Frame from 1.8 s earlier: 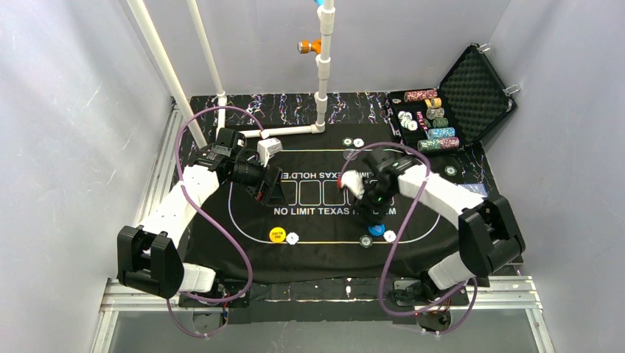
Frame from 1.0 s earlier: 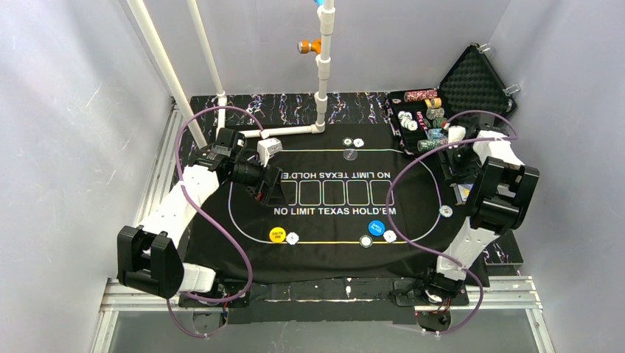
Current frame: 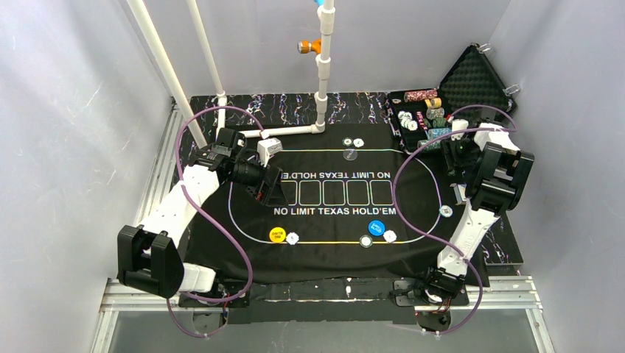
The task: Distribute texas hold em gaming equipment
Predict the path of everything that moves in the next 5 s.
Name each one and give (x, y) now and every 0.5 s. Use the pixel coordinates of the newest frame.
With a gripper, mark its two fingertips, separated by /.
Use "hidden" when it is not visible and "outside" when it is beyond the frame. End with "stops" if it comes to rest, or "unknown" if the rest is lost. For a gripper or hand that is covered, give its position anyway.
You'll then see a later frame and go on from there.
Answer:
dark green poker chip: (450, 171) (450, 171) (450, 171) (450, 173) (449, 173) (428, 173) hidden hidden hidden hidden hidden
left gripper: (272, 207)/(286, 203) (272, 207)/(286, 203) (272, 207)/(286, 203) (272, 207)/(286, 203) (272, 207)/(286, 203) (272, 209)/(285, 205) (271, 218)/(280, 212) (265, 218)/(272, 208) (264, 217)/(267, 199) (262, 216)/(265, 193) (262, 216)/(265, 192)
right gripper: (449, 176)/(457, 171) (449, 176)/(457, 171) (449, 176)/(457, 171) (448, 176)/(456, 171) (445, 175)/(452, 171) (412, 178)/(421, 173) (364, 194)/(373, 190) (326, 217)/(336, 213) (288, 229)/(298, 226) (264, 228)/(275, 226) (257, 235)/(270, 234)

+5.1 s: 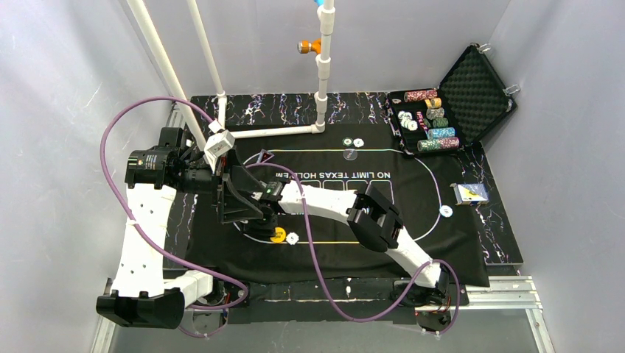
left gripper: (262, 216)/(265, 192) (262, 216)/(265, 192) (262, 216)/(265, 191) (264, 208)/(266, 187) (266, 206)/(272, 192) (268, 204)/(275, 196) stops
right gripper: (257, 236)/(270, 235) (255, 237)/(269, 236) (258, 235)/(274, 234) (297, 206)/(309, 203) (371, 185)/(382, 181) (425, 185)/(435, 180) (442, 205)/(453, 200) (442, 208)/(453, 203) stops

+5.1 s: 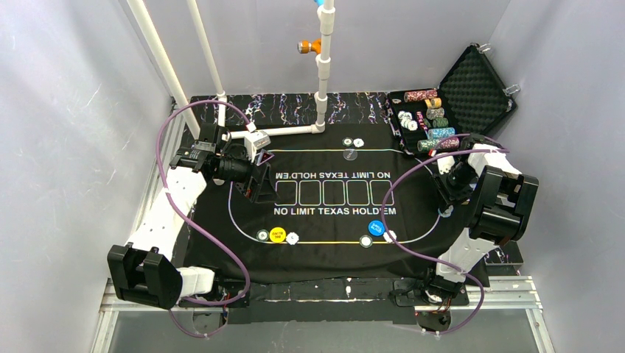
light blue and white poker chip: (445, 211) (445, 211) (445, 210) (445, 207) (443, 204) (442, 201) hidden hidden (353, 133) stops
right gripper: (441, 211)/(451, 206) (441, 211)/(451, 206) (441, 211)/(451, 206) (440, 207)/(449, 202) (438, 204)/(448, 199) (437, 201)/(447, 196) (403, 177)/(413, 173) (355, 144)/(365, 141) (349, 136)/(359, 133) stops

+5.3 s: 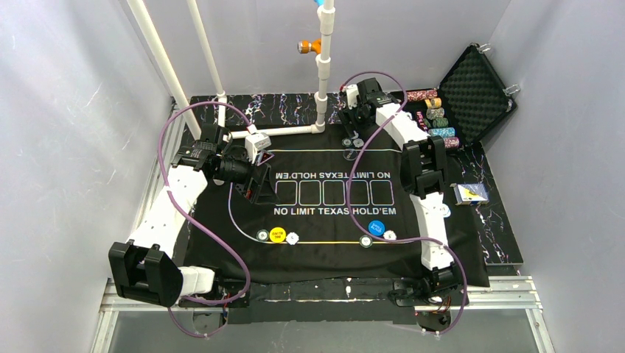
light blue and white poker chip: (442, 209) (442, 209) (442, 209) (442, 209) (442, 209) (442, 209) (443, 209) (443, 206) (434, 204) (399, 213) hidden
right gripper: (347, 136)/(359, 132) (397, 166)/(408, 162) (433, 201)/(444, 196) (437, 208)/(448, 203) (437, 209)/(447, 204) (438, 209)/(447, 204) (438, 209)/(448, 204) (438, 206)/(448, 201) (429, 204)/(439, 199) (393, 216)/(403, 212) (374, 246)/(385, 244)

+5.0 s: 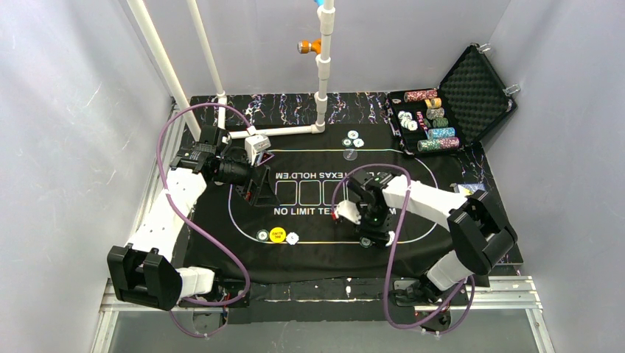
right gripper: (373, 247)/(384, 245) (388, 231)/(398, 228) (402, 215)/(413, 211) (419, 203)/(430, 198) (447, 211)/(457, 206) (442, 211)/(453, 207) (440, 212)/(450, 207) (439, 213)/(449, 208) (435, 212)/(445, 207) (414, 214)/(424, 209) (366, 222)/(376, 218)

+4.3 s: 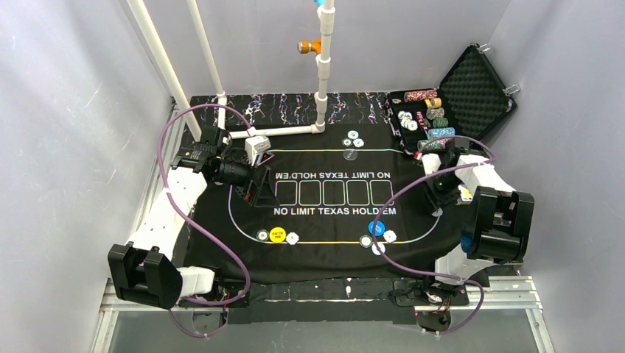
light blue and white poker chip: (436, 211) hidden hidden hidden hidden hidden hidden hidden (280, 250) stops
left gripper: (269, 208)/(279, 205) (267, 211)/(275, 202) (265, 213)/(270, 199) (262, 216)/(265, 193) (261, 216)/(265, 193) (261, 216)/(266, 194) (261, 216)/(266, 194) (263, 212)/(266, 191) (265, 198)/(268, 185) (265, 188)/(277, 182) (269, 191)/(284, 187)
right gripper: (432, 211)/(441, 206) (383, 219)/(393, 215) (335, 227)/(345, 224) (294, 240)/(304, 237) (282, 247)/(293, 245) (274, 252)/(286, 250) (274, 252)/(287, 250) (279, 245)/(294, 243) (309, 215)/(322, 211) (366, 194)/(378, 189) (428, 192)/(439, 187)

